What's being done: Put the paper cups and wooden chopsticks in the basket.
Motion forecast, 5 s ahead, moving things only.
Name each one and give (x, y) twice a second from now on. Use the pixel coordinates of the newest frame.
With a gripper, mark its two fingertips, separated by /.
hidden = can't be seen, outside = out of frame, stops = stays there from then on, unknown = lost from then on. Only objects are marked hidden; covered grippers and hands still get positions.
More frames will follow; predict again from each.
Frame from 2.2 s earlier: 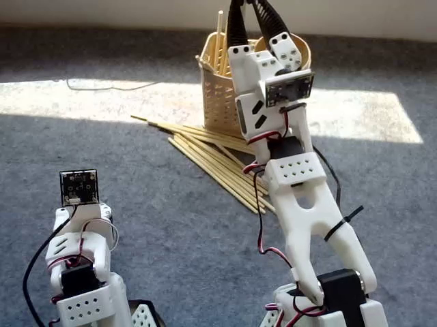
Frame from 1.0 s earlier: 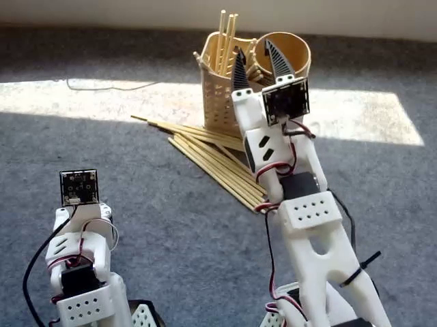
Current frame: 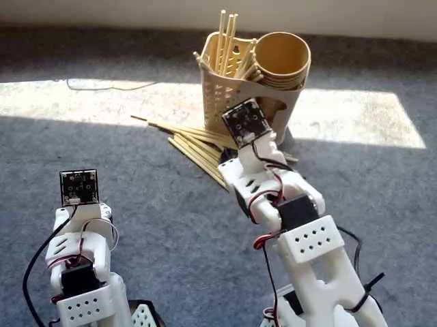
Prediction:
wooden chopstick: (212, 175) (212, 175) (212, 175) (212, 176) (208, 181) (201, 187) (201, 187) (202, 189) (202, 197) (199, 186) (191, 138)
wooden chopstick: (219, 174) (219, 174) (219, 174) (219, 174) (218, 179) (214, 190) (214, 191) (218, 189) stops
right gripper: (225, 148)/(246, 141) (220, 174)/(237, 164) (214, 181)/(230, 170) (211, 185)/(227, 174) (210, 190)/(226, 179) (207, 195)/(222, 184) (206, 198)/(221, 187) (208, 196)/(222, 187) (209, 199)/(217, 193) (207, 197)/(213, 193) (200, 162)/(207, 159)

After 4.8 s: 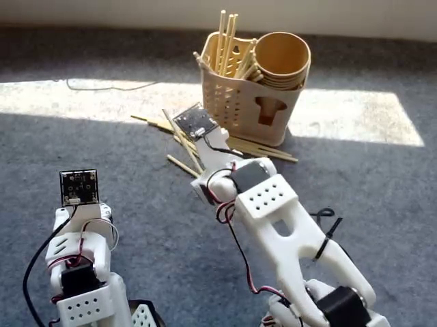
wooden chopstick: (193, 159) (188, 107) (192, 56) (215, 30) (215, 32) (222, 34) (233, 36) (239, 55) (234, 77) stops
right gripper: (204, 184)/(210, 181) (194, 129)/(202, 127) (194, 76)/(203, 74) (217, 49)/(225, 47) (216, 48)/(224, 47) (221, 46)/(230, 45) (229, 47)/(239, 45) (232, 49)/(249, 44) (239, 54)/(260, 46) (248, 84)/(262, 79) (253, 131)/(261, 129)

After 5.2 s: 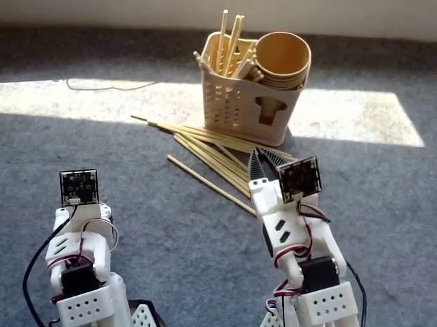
wooden chopstick: (218, 189) (218, 189) (218, 189) (218, 189) (218, 189) (218, 189) (218, 189) (218, 189) (218, 189) (212, 195) (197, 207)
left gripper: (83, 221)/(92, 221) (83, 221)/(92, 221) (85, 219)/(92, 219) (87, 206)/(94, 207) (91, 190)/(97, 191) (106, 183)/(113, 185) (120, 168)/(131, 169) (139, 159)/(156, 157) (153, 159)/(171, 154) (160, 164)/(173, 158) (162, 163)/(169, 160)
right gripper: (255, 149)/(260, 147) (267, 172)/(272, 171) (296, 195)/(302, 194) (313, 211)/(319, 209) stops

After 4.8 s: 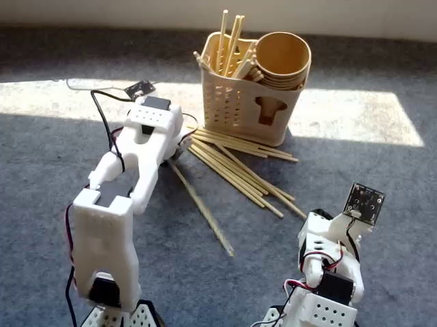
wooden chopstick: (199, 206) (193, 208) (184, 186) (179, 155) (174, 118) (172, 71) (190, 20) (203, 17) (203, 34) (205, 50) (209, 66)
left gripper: (163, 163)/(170, 159) (160, 163)/(167, 160) (158, 129)/(163, 127) (149, 97)/(155, 94) (138, 55)/(144, 53) (124, 2)/(131, 1) (150, 0)/(157, 0) (173, 0)/(180, 0) (180, 0)/(188, 0) (186, 8)/(194, 8) (192, 21)/(198, 21)

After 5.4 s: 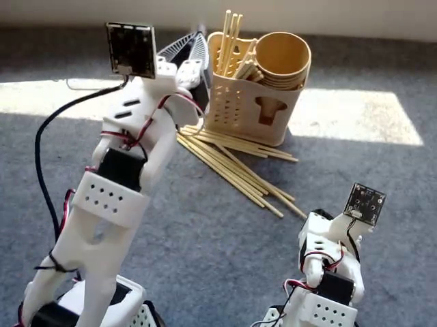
wooden chopstick: (186, 130) (186, 130) (186, 130) (186, 130) (186, 130) (186, 130) (186, 130) (186, 130) (177, 142) (171, 156) (170, 161)
wooden chopstick: (208, 139) (208, 139) (208, 139) (208, 139) (208, 139) (208, 139) (208, 139) (208, 139) (197, 152) (189, 166) (191, 171)
wooden chopstick: (203, 138) (203, 138) (203, 138) (203, 138) (203, 138) (203, 138) (203, 138) (203, 138) (188, 171) (163, 201) (152, 207)
wooden chopstick: (221, 163) (221, 163) (221, 163) (221, 163) (221, 163) (221, 163) (221, 163) (221, 163) (217, 194) (182, 229) (160, 239)
wooden chopstick: (224, 161) (224, 161) (224, 161) (224, 161) (224, 161) (224, 161) (224, 161) (224, 161) (208, 177) (197, 191) (197, 193)
wooden chopstick: (218, 172) (218, 172) (218, 172) (218, 172) (218, 172) (218, 172) (218, 172) (218, 172) (200, 216) (188, 256) (189, 263)
wooden chopstick: (236, 180) (236, 180) (236, 180) (236, 180) (236, 180) (236, 180) (236, 180) (236, 180) (223, 212) (216, 240) (216, 244)
wooden chopstick: (260, 180) (260, 180) (260, 180) (260, 180) (260, 180) (260, 180) (260, 180) (260, 180) (250, 218) (244, 249) (244, 253)
wooden chopstick: (242, 169) (242, 169) (242, 169) (242, 169) (242, 169) (242, 169) (242, 169) (242, 169) (226, 192) (214, 211) (214, 214)
wooden chopstick: (218, 165) (218, 165) (218, 165) (218, 165) (218, 165) (218, 165) (218, 165) (218, 165) (206, 195) (198, 217) (198, 219)
wooden chopstick: (239, 145) (239, 145) (239, 145) (239, 145) (239, 145) (239, 145) (239, 145) (239, 145) (211, 193) (192, 232) (191, 236)
left gripper: (196, 32)/(202, 31) (175, 79)/(181, 78) (160, 122)/(166, 120) (151, 142)/(160, 139) (144, 141)/(156, 134) (140, 137)/(154, 127) (140, 136)/(155, 124) (143, 137)/(157, 124) (147, 140)/(159, 129) (147, 144)/(157, 136) (147, 146)/(157, 139)

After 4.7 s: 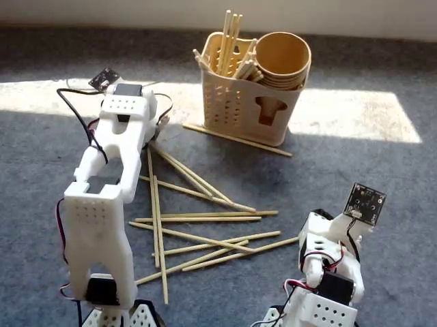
wooden chopstick: (170, 161) (169, 161) (169, 162) (168, 163) (168, 157) (165, 142) (161, 108) (177, 54) (194, 20) (197, 28) (203, 38)
wooden chopstick: (153, 207) (152, 207) (151, 207) (149, 208) (149, 208) (146, 208) (142, 208) stops
left gripper: (146, 146)/(156, 138) (147, 146)/(157, 140) (148, 146)/(157, 141) (148, 146)/(156, 142) (144, 138)/(152, 134) (139, 118)/(145, 114) (133, 73)/(139, 70) (145, 16)/(151, 14) (167, 0)/(173, 0) (175, 2)/(183, 1) (177, 11)/(191, 6)

